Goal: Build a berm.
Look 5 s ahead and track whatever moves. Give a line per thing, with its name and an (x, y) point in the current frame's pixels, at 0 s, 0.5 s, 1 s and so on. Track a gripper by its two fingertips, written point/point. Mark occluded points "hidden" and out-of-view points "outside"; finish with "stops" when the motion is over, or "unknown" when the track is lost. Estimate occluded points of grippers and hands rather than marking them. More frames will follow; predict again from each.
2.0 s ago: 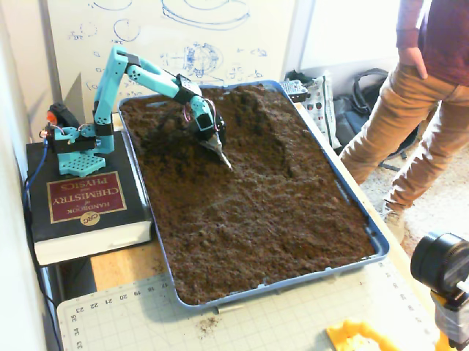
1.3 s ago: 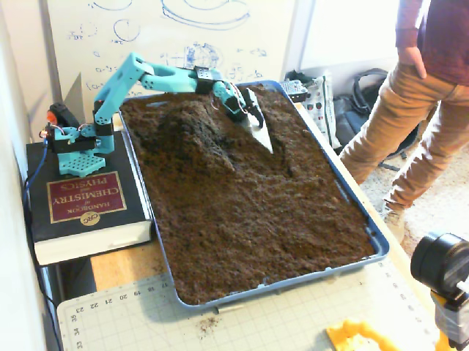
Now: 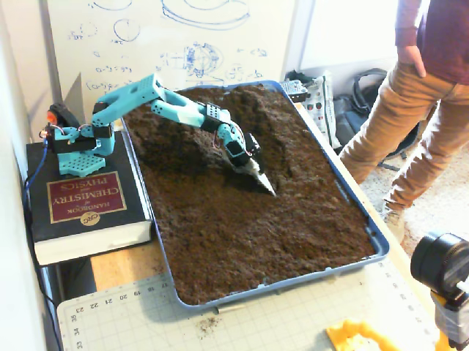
metal trowel blade: (257, 173) (243, 170) (229, 167) (228, 164) (259, 137) (269, 159) (274, 170) (267, 173) (250, 172) (249, 165) (253, 157)
robot gripper: (256, 173)/(263, 170) (243, 171)/(250, 168) (230, 168)/(237, 166) (228, 165)/(234, 162) (256, 139)/(262, 137) (268, 160)/(274, 158) (274, 170)/(280, 168) (265, 173)/(271, 169) (249, 172)/(255, 169) (248, 165)/(255, 162) (252, 157)/(258, 154)

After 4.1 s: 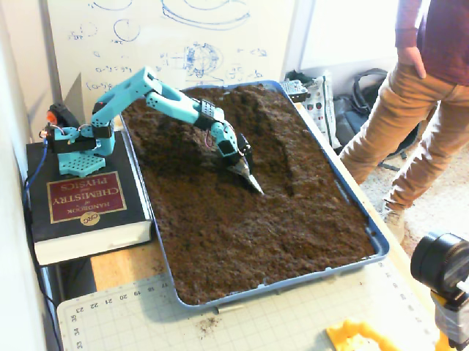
metal trowel blade: (246, 171) (250, 163) (254, 155) (256, 148) (252, 148) (243, 148) (230, 145) (222, 141) (216, 137) (231, 130) (244, 131)
robot gripper: (245, 172)/(252, 169) (249, 163)/(255, 161) (253, 155)/(259, 153) (255, 148)/(261, 146) (252, 148)/(258, 145) (243, 148)/(249, 145) (231, 144)/(237, 141) (223, 140)/(229, 136) (217, 135)/(223, 132) (231, 128)/(236, 126) (244, 130)/(249, 128)

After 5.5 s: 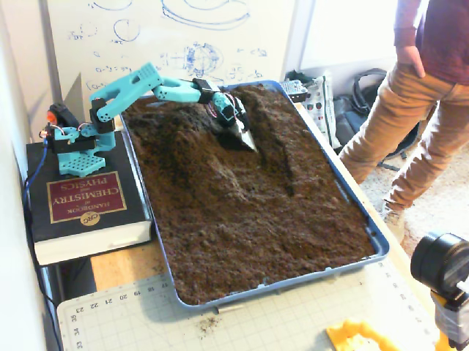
metal trowel blade: (243, 131) (227, 132) (215, 132) (221, 122) (226, 112) (231, 113) (227, 115) (220, 119) (216, 118) (258, 131) (269, 153)
robot gripper: (242, 132)/(248, 129) (227, 132)/(233, 129) (215, 132)/(221, 129) (220, 121)/(226, 118) (224, 111)/(230, 108) (230, 113)/(236, 111) (226, 115)/(232, 112) (219, 118)/(225, 115) (214, 117)/(220, 114) (255, 131)/(261, 129) (268, 155)/(274, 152)

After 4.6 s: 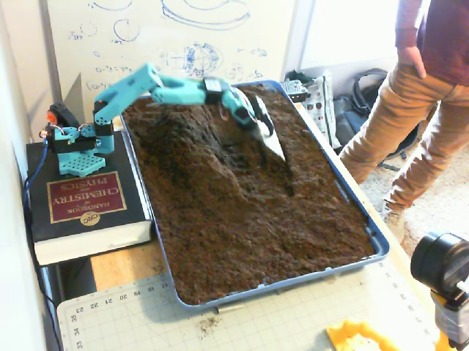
metal trowel blade: (268, 134) (269, 158) (257, 160) (240, 157) (221, 154) (235, 129) (243, 148) (262, 170) (254, 173) (247, 176) (238, 177)
robot gripper: (266, 135)/(272, 132) (269, 160)/(275, 157) (256, 161)/(262, 158) (240, 157)/(245, 154) (221, 153)/(226, 149) (235, 131)/(241, 129) (243, 151)/(249, 148) (261, 170)/(267, 168) (254, 174)/(260, 172) (247, 178)/(253, 175) (238, 179)/(245, 177)

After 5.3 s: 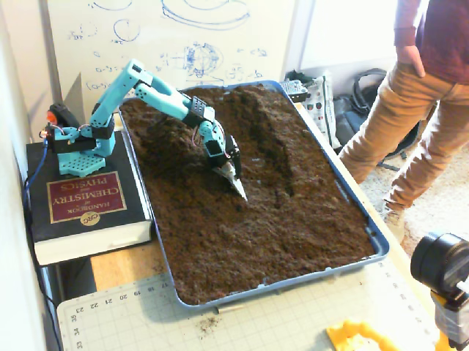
metal trowel blade: (232, 175) (221, 162) (170, 131) (147, 151) (151, 153) (160, 153) (166, 153) (168, 153) (170, 153) (169, 151) (155, 152)
robot gripper: (232, 178)/(239, 175) (221, 164)/(228, 162) (170, 131)/(177, 129) (147, 150)/(155, 147) (153, 151)/(160, 148) (162, 151)/(169, 148) (169, 151)/(177, 148) (171, 152)/(179, 148) (173, 152)/(180, 148) (171, 151)/(179, 147) (156, 151)/(163, 147)

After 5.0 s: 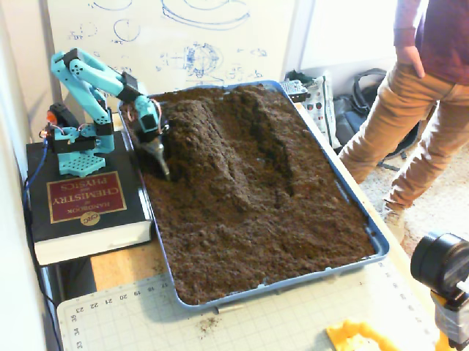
metal trowel blade: (155, 152) (150, 148) (150, 140) (149, 131) (157, 139) (163, 138) (166, 137) (168, 137) (171, 137) (158, 139) (145, 141)
robot gripper: (156, 151)/(163, 147) (151, 147)/(158, 143) (151, 139)/(158, 135) (151, 130)/(158, 127) (161, 137)/(167, 134) (167, 136)/(173, 134) (170, 136)/(176, 133) (172, 136)/(179, 133) (174, 135)/(181, 132) (160, 137)/(167, 134) (147, 139)/(153, 135)

